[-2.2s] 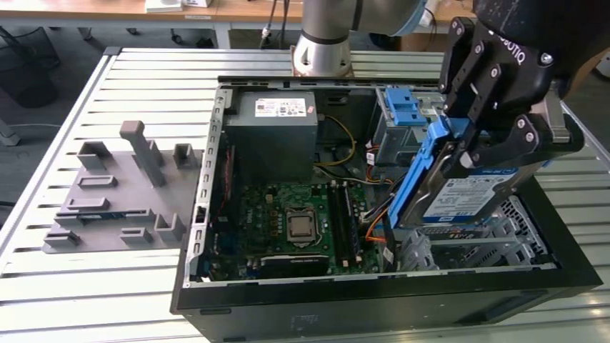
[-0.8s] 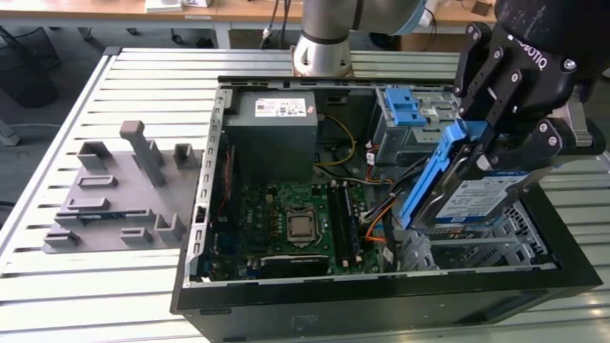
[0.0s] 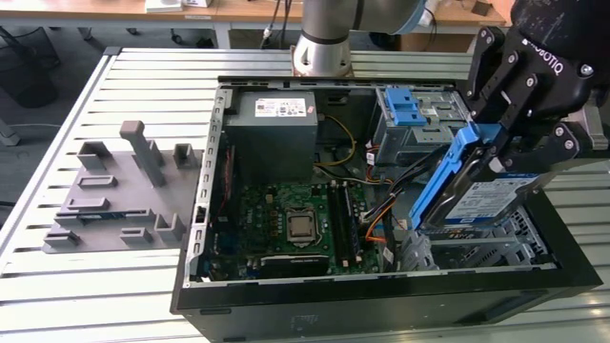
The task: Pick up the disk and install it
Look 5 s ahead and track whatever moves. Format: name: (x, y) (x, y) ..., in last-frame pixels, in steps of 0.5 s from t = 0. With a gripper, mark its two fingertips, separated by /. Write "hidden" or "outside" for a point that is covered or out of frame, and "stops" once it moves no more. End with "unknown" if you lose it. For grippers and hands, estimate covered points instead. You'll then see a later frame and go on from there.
hard disk in blue caddy: (496, 181) (499, 182) (502, 182) (505, 182) (508, 183) (507, 184) (506, 186) (505, 188) stops
gripper: (468, 152)/(480, 175) (475, 152)/(486, 175) (481, 153)/(493, 175) (484, 153)/(496, 176) (485, 153)/(497, 176) (485, 154)/(497, 177) (484, 156)/(496, 179) (483, 158)/(495, 181) (482, 160)/(494, 183) stops

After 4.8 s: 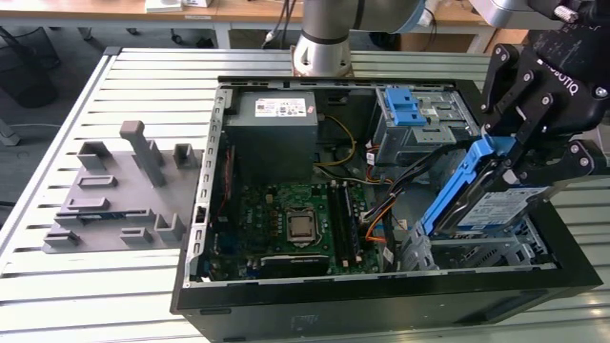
hard disk in blue caddy: (502, 191) (501, 192) (500, 193) (499, 194) (497, 196) (496, 197) (494, 198) (493, 200) (491, 202) (489, 204) (487, 205)
gripper: (481, 162)/(492, 185) (480, 164)/(491, 186) (479, 165)/(491, 187) (479, 166)/(490, 189) (478, 167)/(488, 190) (477, 169)/(487, 191) (475, 171)/(486, 193) (474, 172)/(484, 195) (472, 174)/(483, 197) stops

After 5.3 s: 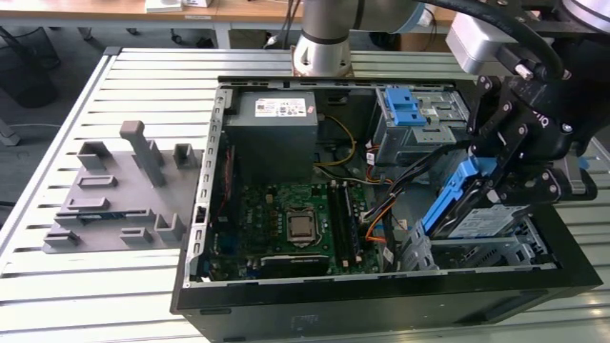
hard disk in blue caddy: (486, 206) (485, 208) (484, 209) (482, 211) (481, 212) (479, 214) (478, 215) (476, 217) (475, 218) stops
gripper: (469, 179)/(479, 201) (467, 181)/(477, 203) (466, 183)/(476, 205) (465, 185)/(474, 206) (464, 186)/(473, 208) (462, 188)/(471, 210) (461, 190)/(470, 211) (460, 191)/(469, 213) (459, 193)/(467, 214) stops

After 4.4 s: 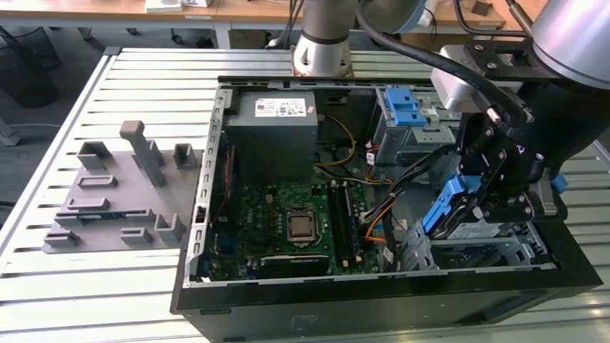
hard disk in blue caddy: (474, 219) (473, 220) (471, 222) (470, 223) (467, 226) (457, 237) (447, 247) stops
gripper: (458, 194)/(466, 216) (457, 196)/(465, 217) (455, 197)/(464, 218) (455, 198)/(463, 220) (454, 199)/(462, 221) (453, 200)/(462, 221) (453, 198)/(462, 223) (452, 194)/(464, 226) (453, 199)/(462, 223) (455, 205)/(459, 217) (457, 210)/(457, 211)

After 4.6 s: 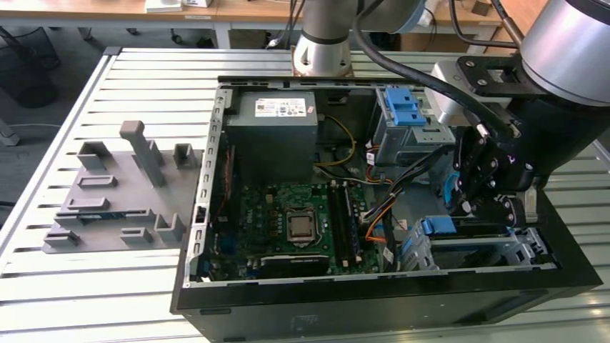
gripper: (455, 206)/(459, 216) (457, 211)/(457, 211) (457, 211)/(457, 211) (457, 211)/(457, 211) (458, 211)/(459, 211) (465, 210)/(466, 211) (474, 209)/(474, 210) (483, 208)/(484, 208) (490, 207)/(491, 207) (494, 204)/(495, 205) (497, 201)/(497, 202)

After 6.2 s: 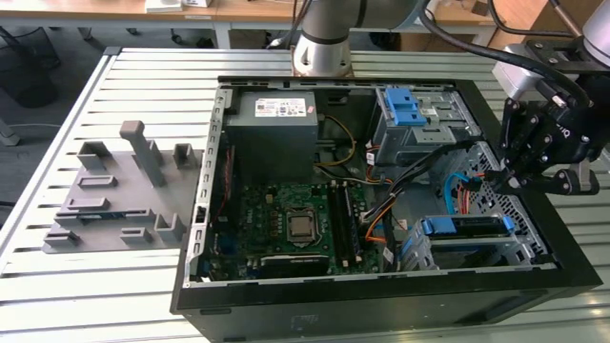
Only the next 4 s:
gripper: (501, 188)/(501, 189) (499, 181)/(499, 181) (495, 174)/(496, 175) (495, 171)/(495, 171) (495, 169)/(495, 170) (495, 169)/(495, 169) (495, 169)/(495, 169) (494, 167)/(496, 172) (491, 164)/(494, 168)

